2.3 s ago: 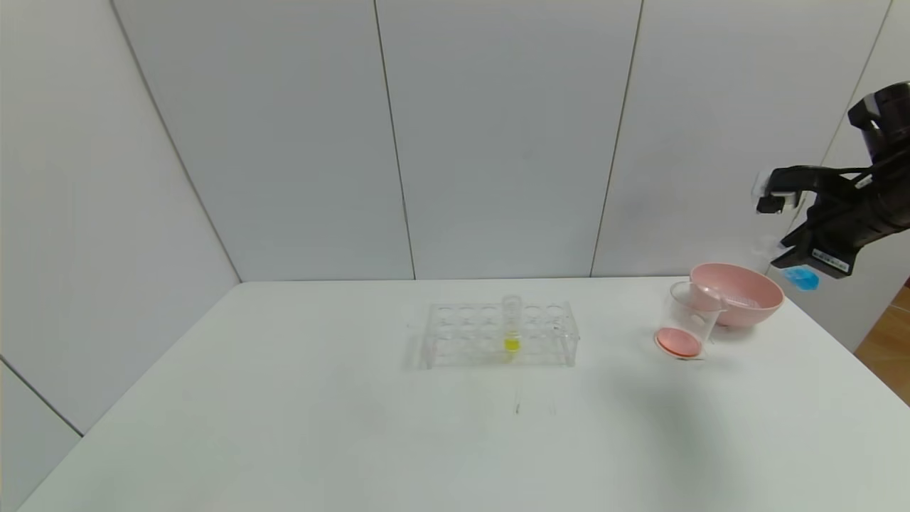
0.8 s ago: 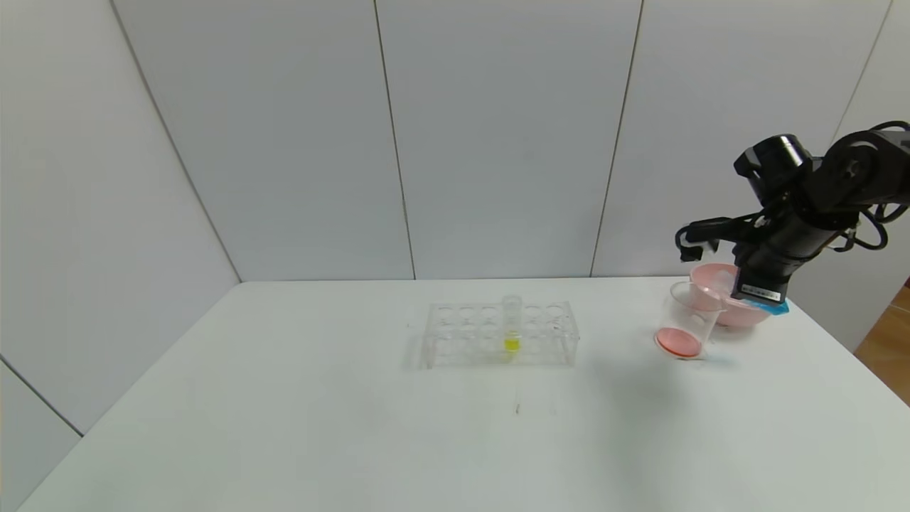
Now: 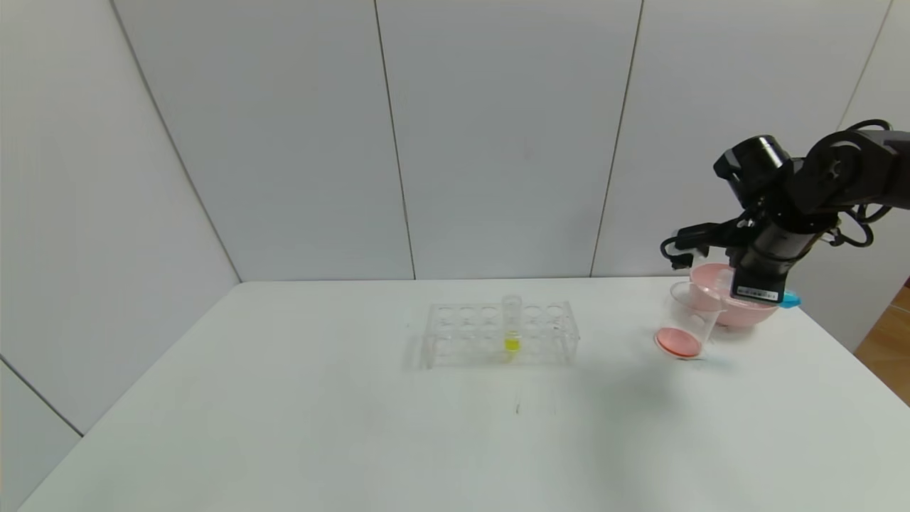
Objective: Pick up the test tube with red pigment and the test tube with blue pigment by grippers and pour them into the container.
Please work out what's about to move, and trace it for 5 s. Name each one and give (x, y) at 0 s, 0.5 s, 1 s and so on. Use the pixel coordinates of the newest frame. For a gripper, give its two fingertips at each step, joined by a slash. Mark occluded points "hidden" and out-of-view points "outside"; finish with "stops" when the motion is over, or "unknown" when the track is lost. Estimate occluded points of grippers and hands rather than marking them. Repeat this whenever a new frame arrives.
test tube for blue pigment: (756, 292) (760, 288) (763, 284) (766, 279) (769, 273) (771, 267) (771, 266) (774, 264) (748, 252) (708, 234) (682, 218)
robot's right gripper: (743, 290)/(745, 276) (749, 288)/(750, 273) (752, 283)/(751, 268) (749, 280)/(748, 265) (760, 273)/(757, 258) (756, 270)/(752, 254) (752, 269)/(748, 253) (754, 268)/(750, 253) (743, 271)/(743, 255) (695, 246)/(706, 236) (677, 204)/(692, 203)

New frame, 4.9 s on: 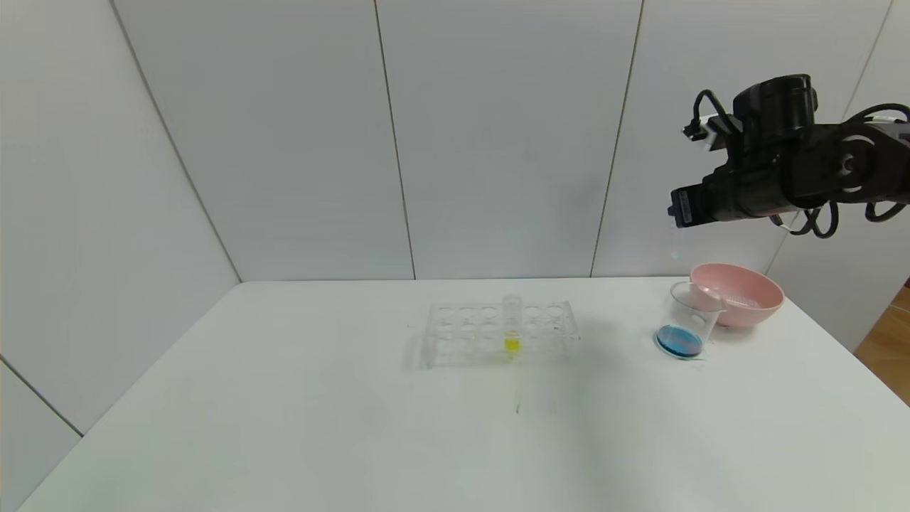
test tube for blue pigment: (678, 222) (696, 208) (755, 215) (772, 227) (752, 263) (749, 273) (749, 289) stops
robot's right gripper: (675, 212)/(690, 209) (693, 194)/(708, 194) (756, 202)/(773, 202) (771, 217)/(786, 218) (752, 251)/(766, 252) (751, 257)/(765, 258) (739, 255)/(778, 257) (711, 248)/(758, 251) (703, 250)/(759, 251) (803, 221)/(877, 220) outside

